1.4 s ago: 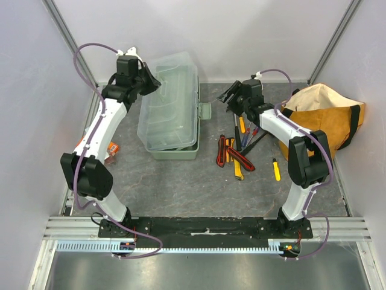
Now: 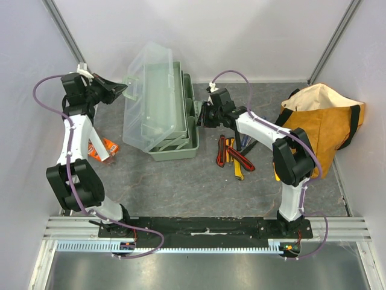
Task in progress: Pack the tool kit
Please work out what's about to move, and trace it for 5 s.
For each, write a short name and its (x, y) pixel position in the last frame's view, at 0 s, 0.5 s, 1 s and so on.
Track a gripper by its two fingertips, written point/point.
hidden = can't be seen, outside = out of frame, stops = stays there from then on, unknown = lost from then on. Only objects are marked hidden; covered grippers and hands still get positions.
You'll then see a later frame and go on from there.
robot's left gripper: (124, 86)/(124, 86) (109, 93)/(109, 93) (109, 102)/(110, 100) (111, 112)/(114, 100) (108, 115)/(113, 103) (110, 119)/(120, 111) (92, 116)/(105, 107) (77, 105)/(94, 93) (100, 89)/(117, 81) (132, 88)/(147, 86) (132, 88)/(147, 86)
robot's right gripper: (198, 124)/(201, 125) (202, 122)/(202, 122) (211, 120)/(211, 120) (215, 118)/(215, 118) (219, 119)/(219, 119) (223, 118)/(223, 118) (217, 116)/(217, 116) (208, 117)/(209, 117) (232, 114)/(249, 119) (232, 154)/(247, 153) (231, 160)/(240, 158)

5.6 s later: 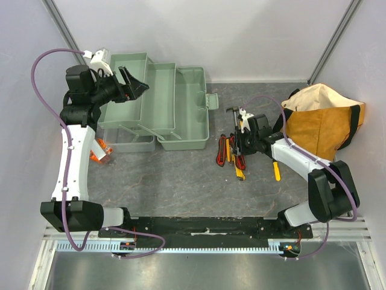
red and black utility knife: (238, 152) (197, 116) (161, 104) (150, 109) (151, 112) stops
orange and black utility knife: (230, 151) (230, 151) (230, 151) (230, 151) (230, 151) (230, 151) (230, 151) (230, 151) (229, 150) (223, 119) (188, 92)
robot's left gripper: (132, 88)/(147, 86) (129, 90)/(144, 87) (117, 92)/(135, 89) (117, 105)/(135, 102) (118, 106)/(135, 103) (130, 106)/(145, 105) (135, 104)/(150, 102) (132, 101)/(147, 99) stops
robot's right gripper: (233, 152)/(238, 151) (200, 109)/(205, 109) (157, 100)/(162, 100) (148, 110)/(153, 111) (147, 110)/(158, 112) (201, 87)/(214, 91) (229, 142)/(238, 143) (227, 150)/(235, 150) (227, 148)/(232, 148) (223, 122)/(229, 122) (186, 81)/(192, 81)

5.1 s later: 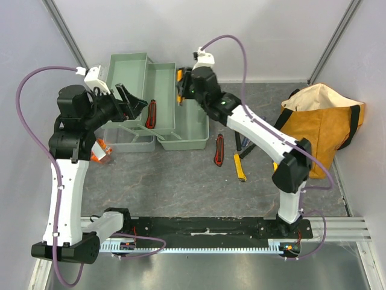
orange and black utility knife: (180, 87) (163, 110) (160, 113) (157, 114) stops
robot's right gripper: (178, 84)/(184, 84) (161, 106)/(166, 106) (158, 111)/(164, 110) (153, 113)/(159, 113) (156, 109)/(163, 109) (153, 109)/(163, 110) (155, 110)/(159, 110) (168, 93)/(177, 95) (216, 105)/(235, 108) (233, 154)/(246, 154) (233, 164)/(239, 163)

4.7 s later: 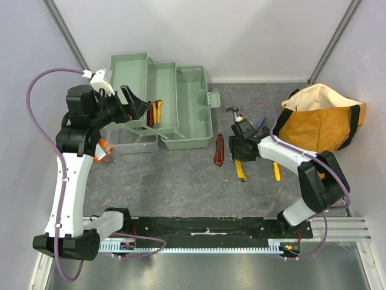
yellow utility knife: (239, 166) (236, 164) (221, 143) (190, 108) (189, 122) (189, 123) (189, 122) (188, 121) (187, 121) (186, 120) (187, 107)
robot's right gripper: (232, 160)/(243, 160) (235, 163)/(236, 163) (226, 124)/(226, 124) (183, 91)/(183, 91) (169, 102)/(169, 102) (188, 97)/(197, 96) (183, 122)/(192, 119) (182, 123)/(193, 119) (182, 124)/(189, 121) (187, 120)/(188, 120) (188, 107)/(190, 106)

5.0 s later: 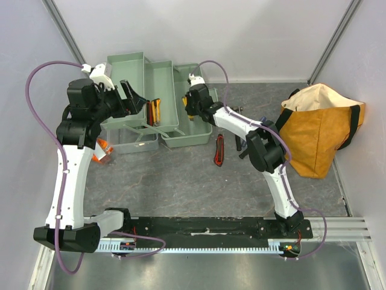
yellow utility knife: (188, 108) (183, 78) (174, 90) (166, 104) (165, 108) (165, 110) stops
red and black utility knife: (219, 150) (219, 150) (219, 150) (219, 150) (219, 150) (219, 150) (219, 150) (219, 150) (219, 150) (221, 151) (218, 131)
robot's left gripper: (127, 102)/(145, 100) (126, 102)/(144, 100) (125, 102)/(143, 100) (125, 103)/(143, 101) (125, 103)/(143, 101) (124, 104)/(142, 102) (128, 107)/(146, 106) (130, 109)/(147, 108) stops
robot's right gripper: (188, 108)/(190, 108) (183, 79)/(185, 79) (160, 93)/(162, 93) (165, 104)/(167, 104) (159, 107)/(167, 108) (163, 101)/(174, 101) (223, 108)/(239, 112) (221, 143)/(235, 145) (215, 151)/(227, 152) (219, 150)/(225, 151) (224, 140)/(230, 141)

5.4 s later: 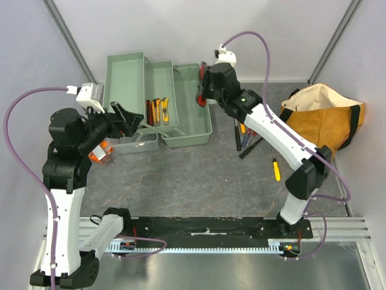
red and black utility knife: (202, 85) (175, 99) (168, 107) stops
orange-handled screwdriver: (241, 120) (241, 120) (241, 120) (241, 120) (241, 120) (241, 120) (241, 120) (240, 118) (227, 106) (189, 97) (170, 92)
robot's left gripper: (124, 114)/(142, 114) (120, 111)/(139, 109) (119, 112)/(138, 109) (119, 111)/(138, 108) (132, 103)/(149, 102) (150, 99)/(163, 99) (155, 99)/(167, 98) (155, 98)/(167, 98) (155, 98)/(168, 98) (163, 90)/(172, 91) (166, 91)/(171, 91)
robot's right gripper: (199, 85)/(205, 86) (166, 98)/(172, 97) (167, 107)/(173, 105) (162, 100)/(176, 97) (210, 83)/(225, 84) (242, 115)/(249, 116) (239, 124)/(244, 125) (241, 123)/(241, 123) (234, 100)/(234, 100) (187, 89)/(187, 89) (170, 101)/(170, 101)

